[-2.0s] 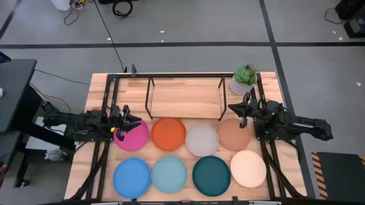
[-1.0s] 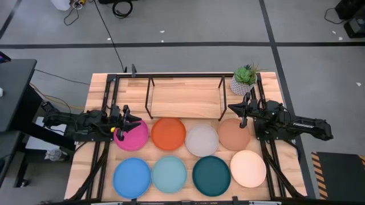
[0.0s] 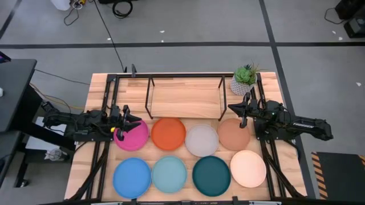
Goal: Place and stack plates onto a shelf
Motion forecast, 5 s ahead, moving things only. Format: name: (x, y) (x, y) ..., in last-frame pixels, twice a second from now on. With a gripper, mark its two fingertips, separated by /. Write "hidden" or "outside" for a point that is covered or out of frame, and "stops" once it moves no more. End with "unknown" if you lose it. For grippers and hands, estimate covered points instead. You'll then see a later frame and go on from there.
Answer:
robot's left gripper: (142, 119)/(141, 123) (141, 119)/(141, 123) (134, 133)/(131, 137) (139, 124)/(137, 131) (142, 124)/(140, 131) (143, 122)/(141, 130) (143, 118)/(141, 125) stops
robot's right gripper: (228, 106)/(228, 105) (229, 103)/(229, 103) (231, 113)/(231, 113) (221, 122)/(221, 122) (215, 127)/(215, 126) (197, 138)/(196, 136) (182, 147)/(180, 143) (179, 150)/(177, 147) (180, 148)/(178, 146) (179, 148)/(178, 148) (179, 151)/(179, 150)

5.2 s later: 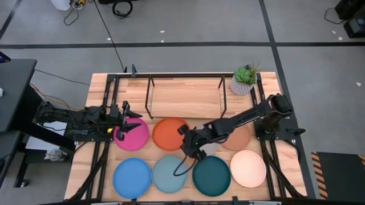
orange plate: (171, 134) (170, 114) (170, 103) stops
pink plate: (131, 134) (131, 134) (131, 134) (131, 134) (131, 134) (131, 134) (131, 134) (131, 134) (132, 133) (135, 135) (146, 138)
robot's left gripper: (143, 116)/(141, 123) (141, 114)/(140, 121) (143, 112)/(143, 120) (143, 113)/(143, 120) (140, 133)/(135, 141) (149, 138)/(146, 146) (154, 141)/(153, 148) (143, 141)/(146, 147) (141, 142)/(143, 146) (141, 148)/(141, 148) (146, 153)/(146, 154)
robot's right gripper: (181, 148)/(181, 147) (179, 126)/(178, 125) (174, 117)/(174, 116) (176, 117)/(175, 115) (179, 121)/(177, 117) (190, 132)/(189, 128) (196, 143)/(195, 139) (190, 139)/(190, 136) (186, 139)/(186, 136) stops

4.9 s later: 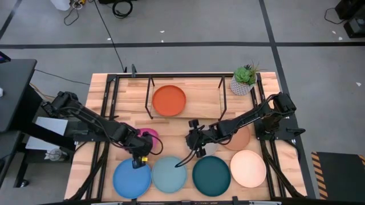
pink plate: (141, 142) (166, 125) (172, 109) (169, 102) (167, 99) stops
light blue plate: (169, 174) (169, 174) (169, 174) (169, 174) (169, 174) (169, 174) (169, 174) (169, 174) (169, 174) (169, 172) (169, 167)
robot's left gripper: (144, 154)/(144, 154) (161, 143)/(161, 143) (170, 125)/(170, 125) (167, 116)/(167, 116) (168, 116)/(168, 121) (171, 139)/(170, 144) (162, 151)/(161, 157) (154, 165)/(155, 170) (162, 153)/(163, 158) (163, 154)/(164, 159) (164, 154)/(164, 156)
robot's right gripper: (187, 141)/(186, 137) (190, 139)/(189, 135) (191, 144)/(191, 139) (192, 146)/(192, 142) (192, 146)/(192, 142) (196, 144)/(195, 140) (201, 142)/(200, 138) (193, 135)/(192, 131) (193, 137)/(192, 133) (196, 140)/(195, 136) (195, 139)/(194, 135)

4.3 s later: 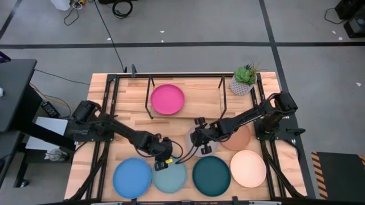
light blue plate: (169, 174) (169, 169) (169, 164) (170, 158) (175, 151) (180, 145) (183, 142) (188, 135) (193, 109) (202, 99) (203, 102)
robot's left gripper: (164, 154)/(165, 158) (164, 153)/(164, 158) (165, 153)/(165, 153) (167, 138)/(167, 139) (171, 127)/(171, 127) (176, 125)/(176, 126) (180, 124)/(180, 126) (175, 105)/(176, 111) (171, 114)/(171, 121) (169, 123)/(169, 130) (168, 125)/(168, 133)
robot's right gripper: (195, 139)/(194, 135) (195, 139)/(194, 135) (195, 138)/(194, 134) (194, 145)/(193, 142) (195, 149)/(192, 145) (191, 145)/(188, 142) (191, 143)/(190, 142) (195, 138)/(195, 137) (198, 116)/(198, 114) (205, 106)/(206, 104) (206, 111)/(206, 108)

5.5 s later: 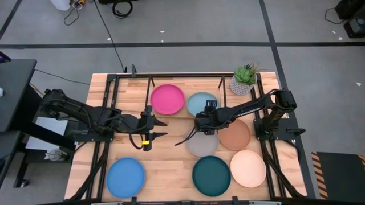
light grey plate: (202, 140) (202, 140) (202, 140) (202, 140) (202, 140) (201, 141) (192, 137) (199, 126) (204, 107) (204, 101) (203, 101)
robot's left gripper: (168, 126)/(168, 133) (168, 126)/(168, 133) (167, 140)/(165, 146) (178, 145)/(175, 151) (187, 145)/(185, 150) (190, 147)/(187, 151) (184, 149)/(184, 149) (190, 141)/(190, 141) (198, 119)/(198, 119) (199, 114)/(198, 116) (199, 112)/(198, 117)
robot's right gripper: (206, 118)/(206, 110) (205, 119)/(205, 111) (203, 137)/(202, 129) (202, 150)/(201, 141) (202, 152)/(202, 142) (202, 152)/(202, 143) (203, 152)/(203, 143) (208, 155)/(209, 146) (210, 149)/(212, 140) stops

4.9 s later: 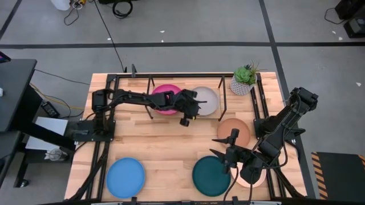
dark teal plate: (212, 176) (212, 176) (212, 176) (212, 176) (210, 174) (203, 162) (192, 142) (180, 119) (168, 97) stops
robot's left gripper: (200, 109)/(199, 114) (190, 137)/(187, 142) (192, 163)/(188, 167) (193, 175)/(188, 177) (194, 176)/(190, 177) (186, 173)/(186, 173) (178, 148)/(178, 148) (177, 116)/(177, 116) (172, 111)/(172, 111) (173, 107)/(174, 110) (179, 125)/(178, 130)
robot's right gripper: (210, 149)/(212, 140) (210, 157)/(210, 148) (211, 154)/(212, 146) (212, 152)/(213, 144) (212, 153)/(213, 144) (211, 150)/(212, 141) (209, 147)/(211, 139) stops

